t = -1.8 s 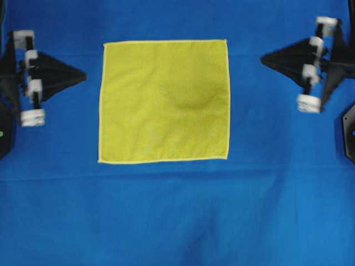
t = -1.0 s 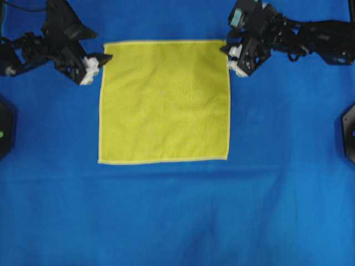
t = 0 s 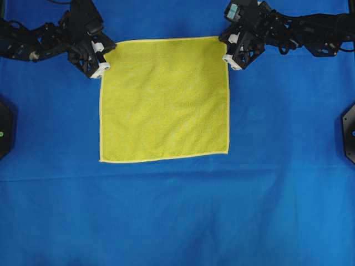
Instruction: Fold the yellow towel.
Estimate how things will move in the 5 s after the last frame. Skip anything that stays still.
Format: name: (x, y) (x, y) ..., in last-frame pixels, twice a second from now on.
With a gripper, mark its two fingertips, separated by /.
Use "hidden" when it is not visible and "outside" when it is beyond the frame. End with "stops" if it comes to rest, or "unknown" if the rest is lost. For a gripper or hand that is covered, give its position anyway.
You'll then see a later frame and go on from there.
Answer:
yellow towel: (165, 99) (165, 94) (165, 106) (165, 121) (165, 125) (165, 126) (165, 126) (165, 125) (165, 124) (164, 123) (171, 107)
robot's left gripper: (112, 38)/(114, 42) (113, 25)/(115, 29) (118, 69)/(119, 73) (113, 130)/(114, 135) (114, 147)/(114, 152) (115, 136)/(115, 163) (115, 100)/(118, 126) (111, 85)/(118, 108) (106, 88)/(112, 107) (106, 96)/(108, 101) (112, 92)/(113, 97)
robot's right gripper: (221, 41)/(226, 32) (225, 32)/(231, 24) (226, 63)/(230, 54) (227, 118)/(229, 107) (225, 134)/(227, 124) (220, 154)/(225, 122) (220, 119)/(228, 89) (217, 108)/(227, 81) (218, 103)/(226, 83) (220, 98)/(224, 89) (227, 82)/(231, 72)

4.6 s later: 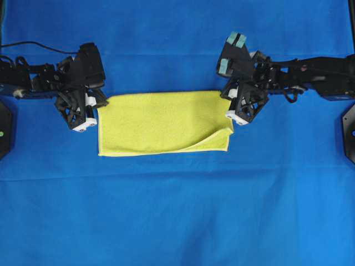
yellow towel: (164, 122) (173, 102) (177, 101) (190, 93) (198, 91) (223, 93) (233, 97) (208, 103) (199, 103) (192, 103) (187, 105)
robot's left gripper: (107, 95)/(108, 99) (112, 95)/(113, 100) (113, 106)/(114, 111) (158, 142)/(157, 148) (205, 162)/(204, 168) (237, 162)/(236, 168) (241, 166)/(240, 171) (196, 165)/(196, 170) (197, 155)/(195, 182) (187, 148)/(184, 182) (140, 98)/(139, 134)
robot's right gripper: (221, 96)/(225, 88) (229, 80)/(233, 70) (230, 76)/(234, 66) (216, 33)/(222, 24) (192, 15)/(197, 5) (229, 18)/(236, 8) (231, 28)/(237, 19) (183, 34)/(188, 25) (182, 38)/(189, 21) (188, 39)/(198, 12) (231, 51)/(242, 21)

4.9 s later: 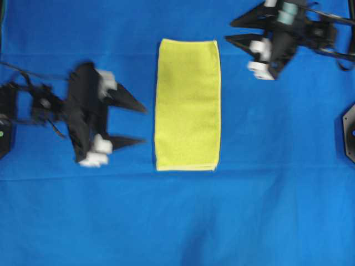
yellow towel: (187, 105) (187, 105) (187, 105) (187, 105) (187, 105) (187, 104) (189, 102) (191, 99) (190, 111) (189, 124) (189, 128)
robot's left gripper: (151, 110)/(149, 147) (103, 81)/(104, 116) (109, 66)/(112, 100) (152, 33)/(164, 60) (162, 27)/(175, 50) (165, 35)/(168, 39) (167, 35)/(169, 39) (171, 24)/(173, 29) (172, 67)/(173, 72) (166, 144)/(166, 149) (167, 151)/(167, 156)
robot's right gripper: (222, 45)/(233, 16) (260, 74)/(269, 45) (250, 64)/(259, 37) (220, 45)/(233, 22) (205, 53)/(216, 33) (207, 49)/(212, 40) (209, 47)/(214, 39) (211, 35)/(217, 26) (213, 73)/(217, 63) (213, 128)/(215, 118) (211, 137)/(214, 127)

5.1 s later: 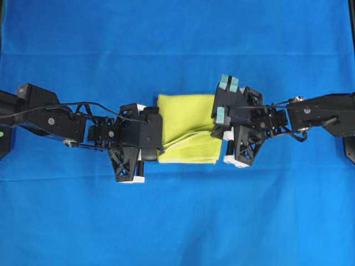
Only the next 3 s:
robot's left gripper: (168, 150)/(168, 156) (169, 141)/(168, 164) (144, 136)/(140, 163) (80, 117)/(73, 147) (50, 103)/(46, 130) stops
robot's right gripper: (211, 139)/(213, 128) (209, 162)/(212, 133) (226, 152)/(228, 117) (286, 132)/(284, 94) (305, 114)/(308, 82) stops

